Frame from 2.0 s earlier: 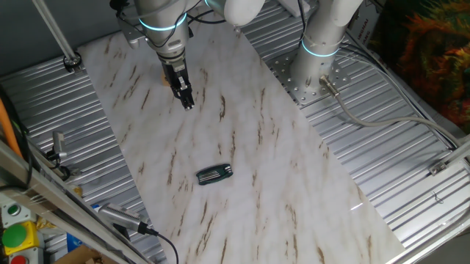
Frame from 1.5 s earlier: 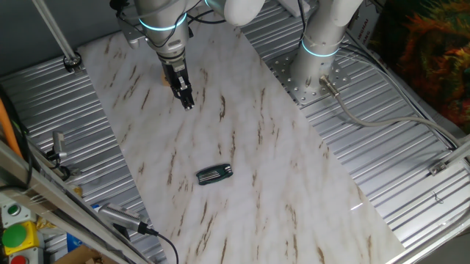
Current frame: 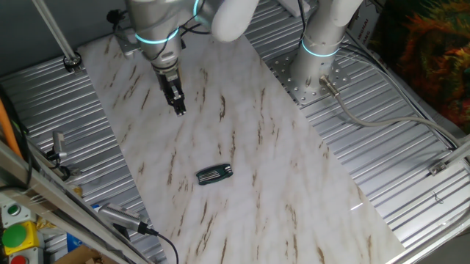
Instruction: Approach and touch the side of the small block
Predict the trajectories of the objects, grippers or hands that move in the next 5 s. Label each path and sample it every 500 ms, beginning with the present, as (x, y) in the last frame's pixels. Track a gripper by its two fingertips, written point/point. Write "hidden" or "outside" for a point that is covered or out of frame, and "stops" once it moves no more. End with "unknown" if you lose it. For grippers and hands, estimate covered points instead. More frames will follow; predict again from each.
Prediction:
gripper: (180, 114)/(170, 96) (169, 111)/(159, 94) (164, 111)/(156, 95) (160, 111)/(157, 93) (159, 106)/(156, 89) (160, 106)/(157, 89) (160, 106)/(157, 89) (160, 107)/(156, 89) (161, 105)/(158, 89) (166, 108)/(163, 91) (168, 109)/(165, 93)

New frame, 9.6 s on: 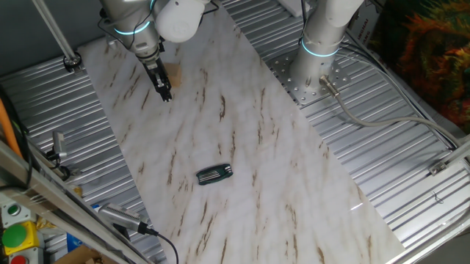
gripper: (170, 102)/(165, 86) (170, 100)/(165, 85) (171, 99)/(165, 83) (171, 98)/(165, 83) (171, 99)/(165, 84) (170, 101)/(165, 86) (170, 101)/(165, 86) (161, 103)/(156, 87) (156, 109)/(151, 91) (156, 112)/(150, 98) (159, 107)/(158, 104)

